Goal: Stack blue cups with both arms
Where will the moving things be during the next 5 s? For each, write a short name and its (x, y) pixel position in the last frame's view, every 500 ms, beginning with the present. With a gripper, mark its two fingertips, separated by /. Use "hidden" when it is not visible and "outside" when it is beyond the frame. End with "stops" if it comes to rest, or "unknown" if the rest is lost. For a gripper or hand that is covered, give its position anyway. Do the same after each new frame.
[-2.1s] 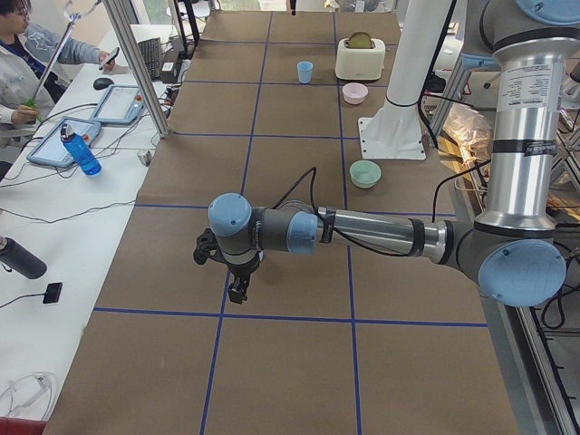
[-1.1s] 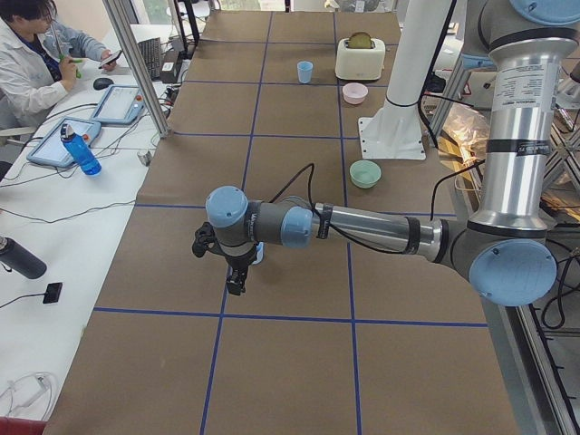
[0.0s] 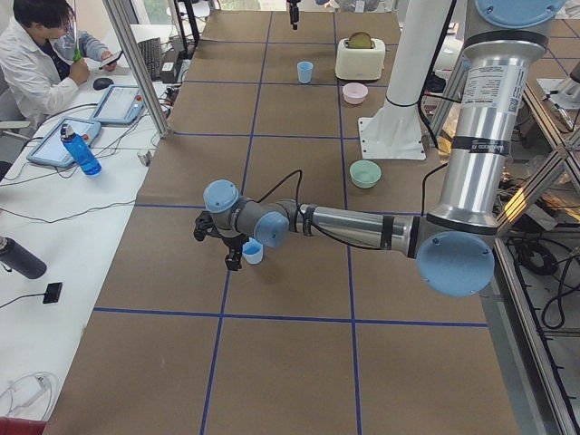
light blue cup: (253, 252) (253, 252) (253, 251) (254, 249) (254, 229) (253, 196) (256, 169) (264, 153) (272, 138) (273, 135) (273, 132)
light blue cup: (304, 72) (304, 72) (304, 72) (304, 72) (304, 72) (304, 72) (304, 72) (304, 72) (304, 72) (298, 71) (293, 70)
reacher stick with green handle: (74, 14) (85, 14) stops
left gripper: (233, 270)/(237, 264) (234, 267)/(239, 261) (237, 264)/(242, 258) (240, 261)/(246, 254) (243, 239)/(249, 232) (246, 205)/(250, 199) (251, 176)/(254, 171) (262, 159)/(264, 154) (273, 143)/(274, 138) (274, 140)/(275, 135) (275, 137)/(276, 132)
right gripper: (295, 30)/(295, 25) (297, 32)/(297, 28) (298, 36)/(298, 32) (300, 41)/(299, 37) (302, 48)/(300, 44) (303, 56)/(302, 52) (305, 63)/(303, 58) (305, 66)/(304, 62) (305, 69)/(305, 65) (299, 67)/(299, 64) (293, 66)/(293, 63)

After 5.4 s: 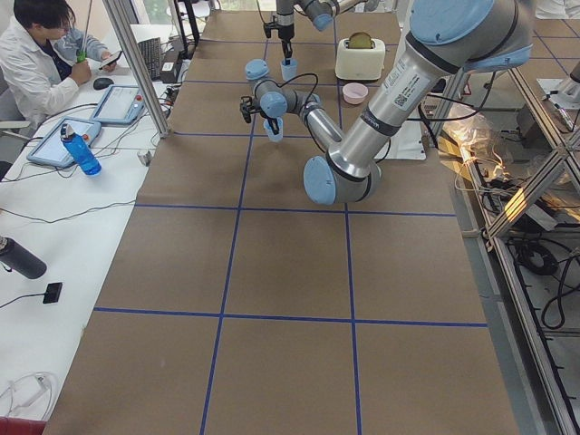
light blue cup: (288, 70) (284, 69) (282, 68) (281, 68) (279, 71) (277, 78) (276, 90) (276, 98) (276, 107) (277, 112) (278, 117)
left gripper: (275, 135)/(276, 130) (277, 133)/(278, 128) (278, 132)/(279, 127) (278, 132)/(279, 125) (273, 136)/(274, 129) (263, 145)/(264, 139) (254, 162)/(256, 156) (251, 172)/(254, 166) (248, 182)/(251, 175) stops
right gripper: (288, 65)/(288, 62) (284, 64)/(284, 61) (281, 63)/(281, 60) (280, 63)/(280, 59) (278, 66)/(278, 62) (276, 72)/(276, 69) (276, 84)/(276, 81) (276, 93)/(276, 89) (276, 101)/(276, 98) stops

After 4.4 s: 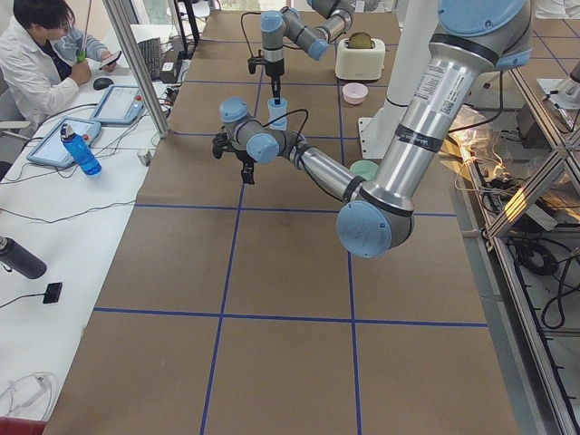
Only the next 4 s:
light blue cup: (277, 111) (278, 116) (278, 122) stops
left gripper: (247, 184)/(250, 178) (247, 184)/(250, 178) (247, 185)/(250, 178) (246, 184)/(249, 178) (243, 184)/(246, 178) (231, 196)/(235, 190) (219, 214)/(224, 207) (218, 243)/(223, 237) (217, 271)/(223, 264)
right gripper: (277, 104)/(277, 101) (277, 105)/(277, 100) (277, 105)/(277, 100) (273, 100)/(272, 95) (268, 93)/(267, 89) (258, 71)/(258, 66) (251, 51)/(251, 46) (263, 31)/(263, 27) (274, 14)/(274, 10)

